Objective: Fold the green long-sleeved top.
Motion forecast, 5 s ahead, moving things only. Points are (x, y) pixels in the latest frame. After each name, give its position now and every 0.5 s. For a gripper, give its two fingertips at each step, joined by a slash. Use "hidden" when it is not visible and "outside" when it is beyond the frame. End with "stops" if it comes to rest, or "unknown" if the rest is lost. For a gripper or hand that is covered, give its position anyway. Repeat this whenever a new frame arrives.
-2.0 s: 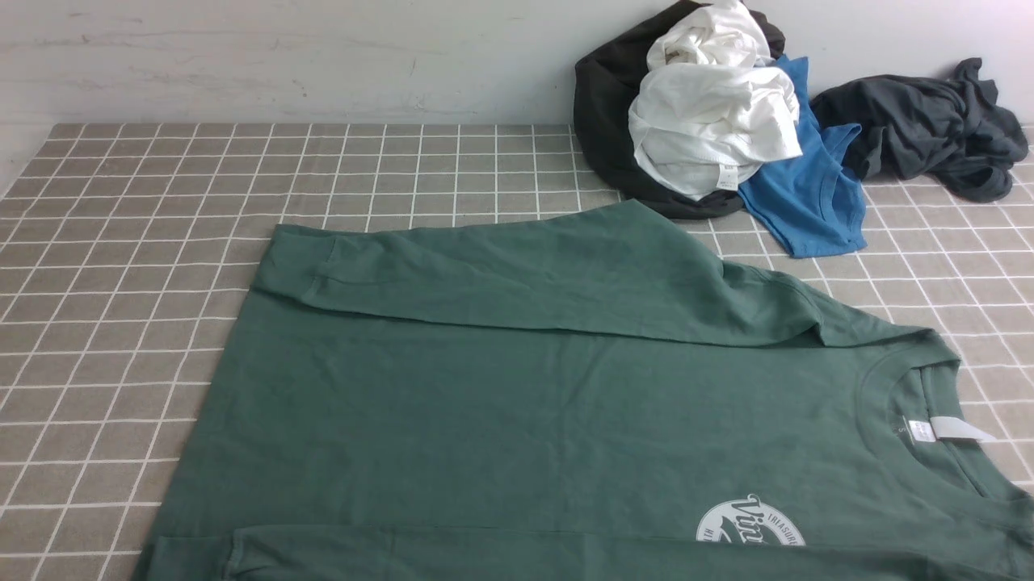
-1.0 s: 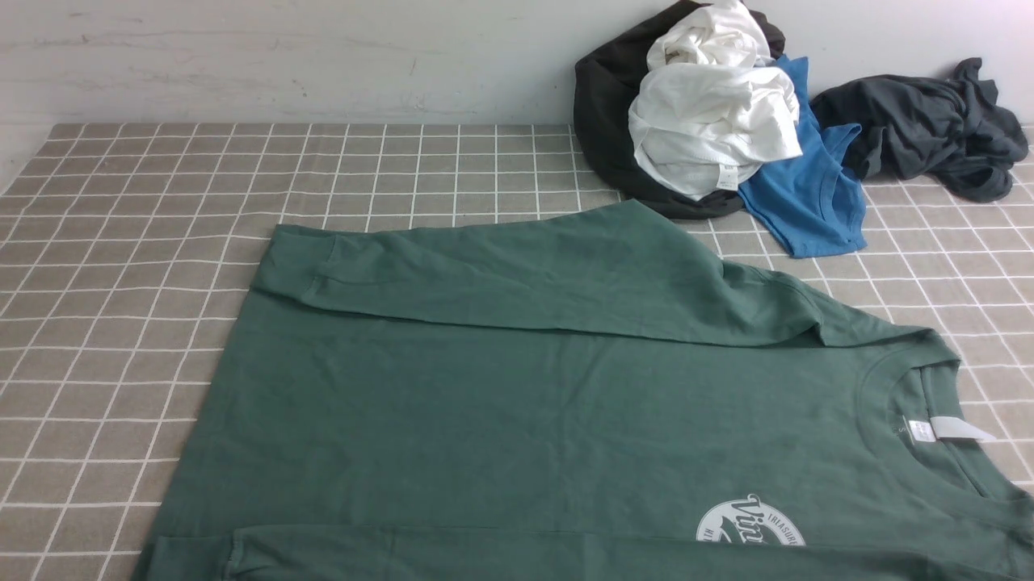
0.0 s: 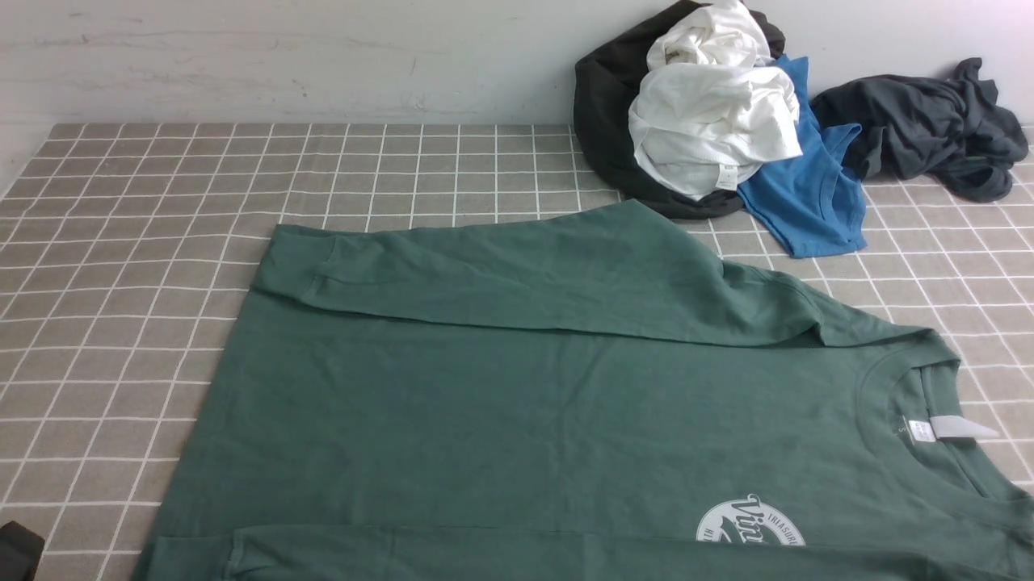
robot's left gripper: (20, 541)/(20, 541) (59, 536)/(59, 536) (63, 531)/(63, 531) (70, 441)/(70, 441) (145, 520)/(156, 528) (187, 511)/(246, 555) (224, 531)/(264, 566) (248, 554)/(251, 556) (259, 386)/(262, 388) (287, 352)/(292, 356) (244, 260)/(295, 281)
robot's right gripper: outside outside outside outside (938, 496)/(938, 496) (911, 563)/(911, 563) (910, 563)/(910, 563) (908, 564)/(908, 564) (911, 563)/(911, 563) (923, 557)/(923, 557) (929, 494)/(929, 494)

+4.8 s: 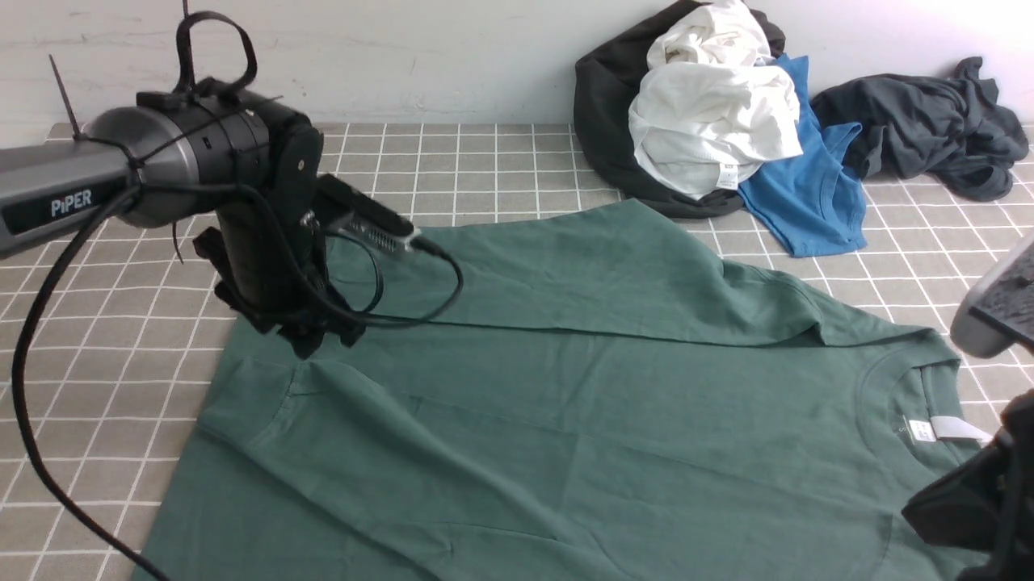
robot's left gripper: (273, 329)/(305, 351) (241, 238)/(293, 249) (265, 276)/(307, 286) (287, 291)/(288, 291) (302, 291)/(331, 299) (314, 295)/(333, 300) (315, 267)/(317, 268) (242, 329)/(244, 330) (193, 486)/(205, 488) (179, 480)/(241, 508) outside
robot's right gripper: (923, 524)/(923, 524) (926, 492)/(926, 492) (923, 493)/(923, 493) (922, 493)/(922, 493) (916, 493)/(916, 493) (916, 493)/(916, 493) (916, 492)/(916, 492) (934, 507)/(934, 507) (908, 543)/(908, 543) outside outside

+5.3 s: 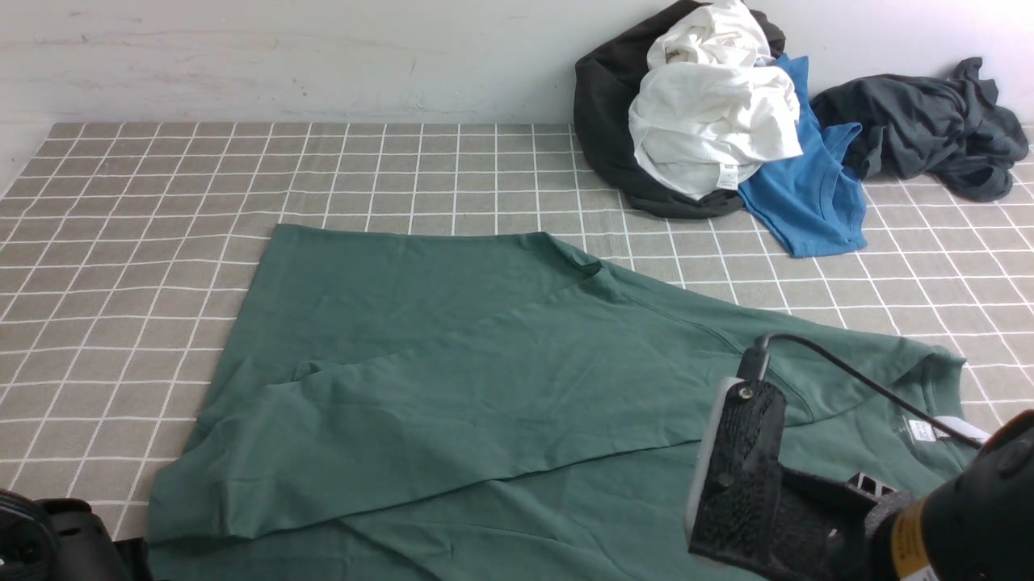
robot's right gripper: outside outside outside outside outside outside/(869, 557) outside outside/(969, 574) outside/(883, 570) outside outside

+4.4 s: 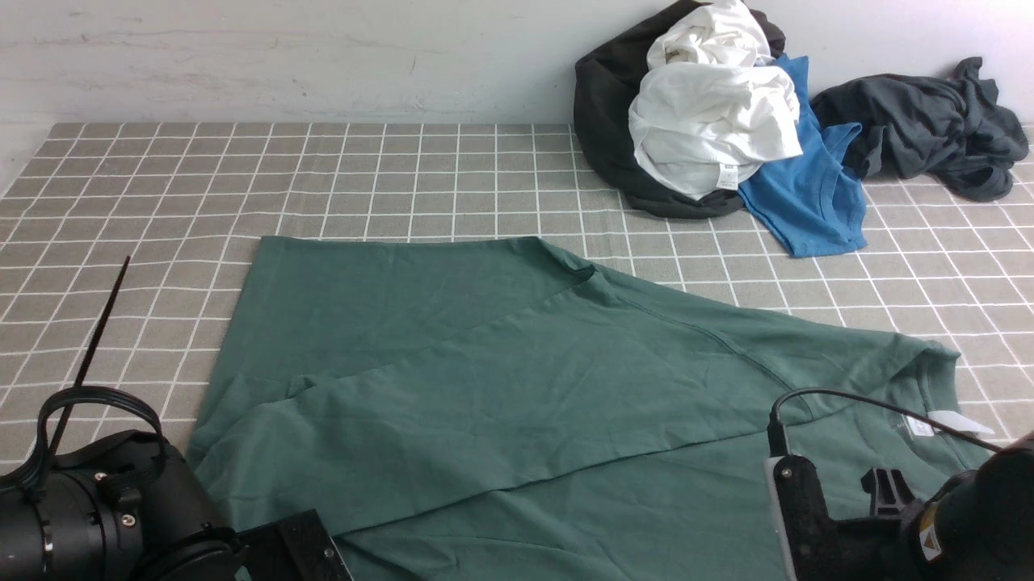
green long-sleeved top: (556, 429) (556, 429) (546, 398) (536, 349) (540, 327) stops
robot's left gripper: outside outside (178, 489)/(179, 491) (224, 217)/(226, 219) (260, 221)/(262, 223) (245, 211)/(272, 232) (232, 226)/(269, 242) (314, 264)/(314, 264) (319, 253)/(319, 253) (257, 215)/(257, 215) (236, 283)/(236, 283)
robot's right gripper: outside outside (843, 454)/(843, 451) (787, 304)/(788, 302) (745, 258)/(746, 257) (739, 229)/(764, 209) (591, 286)/(612, 272) (568, 248)/(582, 243) (674, 150)/(690, 146) (915, 156)/(938, 151) (955, 343)/(994, 343)

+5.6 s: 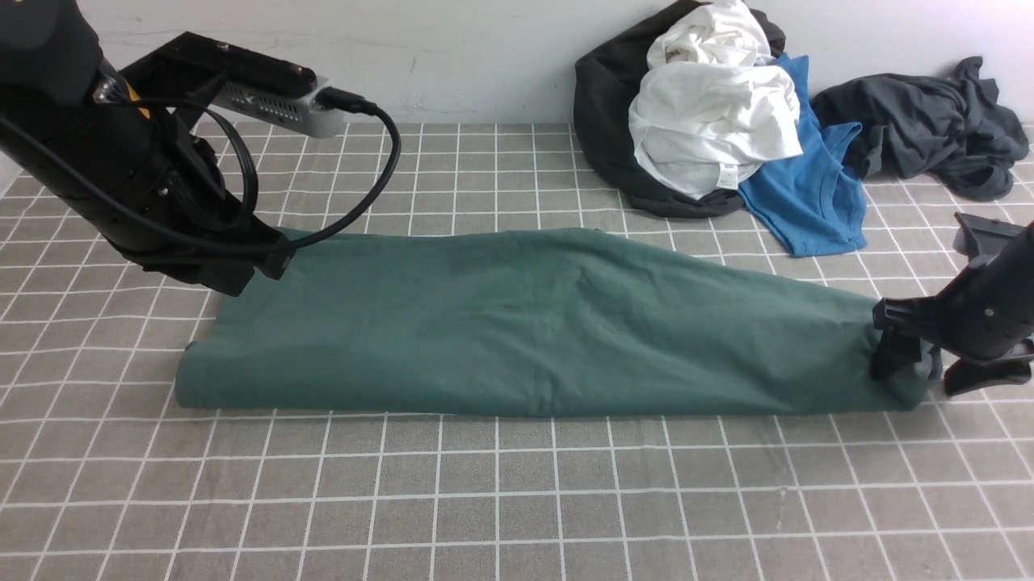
green long-sleeved top: (535, 328) (582, 329) (653, 316) (606, 312) (555, 341) stops
robot's left gripper: (237, 281)/(237, 281) (237, 280)/(237, 281) (237, 280)/(237, 280) (212, 240)/(212, 240) (114, 218)/(114, 218) (111, 223)/(111, 223) (119, 246)/(119, 246) (99, 286)/(99, 286) (7, 401)/(7, 401) outside outside
robot's right gripper: (878, 374)/(943, 387) (902, 382)/(910, 382) outside (654, 122)/(656, 121) (425, 280)/(429, 278) (431, 241)/(477, 212) (434, 378)/(479, 353) (459, 293)/(506, 266) (437, 323)/(484, 307) (450, 244)/(497, 230) outside

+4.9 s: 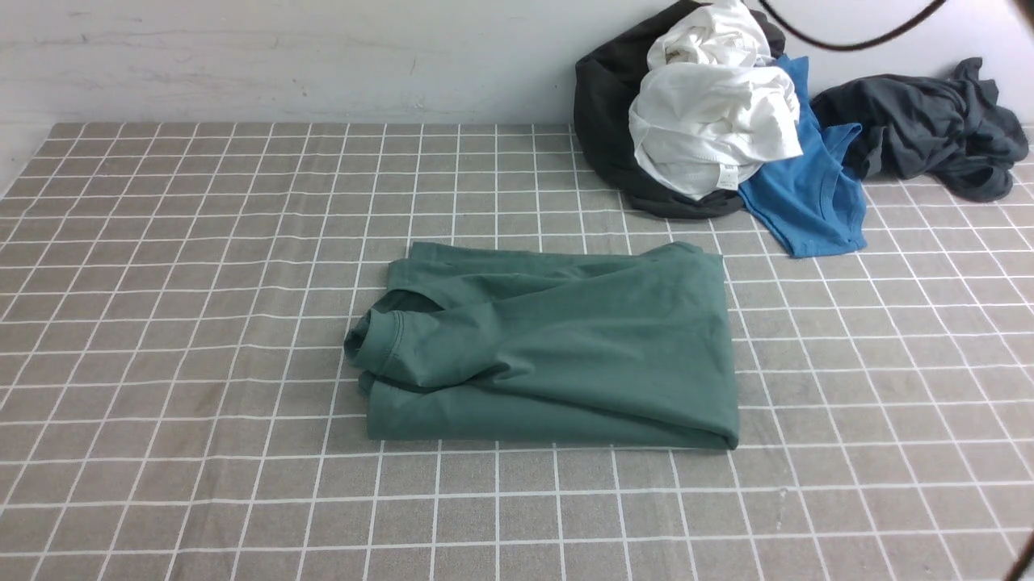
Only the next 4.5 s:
robot's right gripper: outside outside (931, 224)/(931, 224) (1015, 430)/(1015, 430) outside outside stops

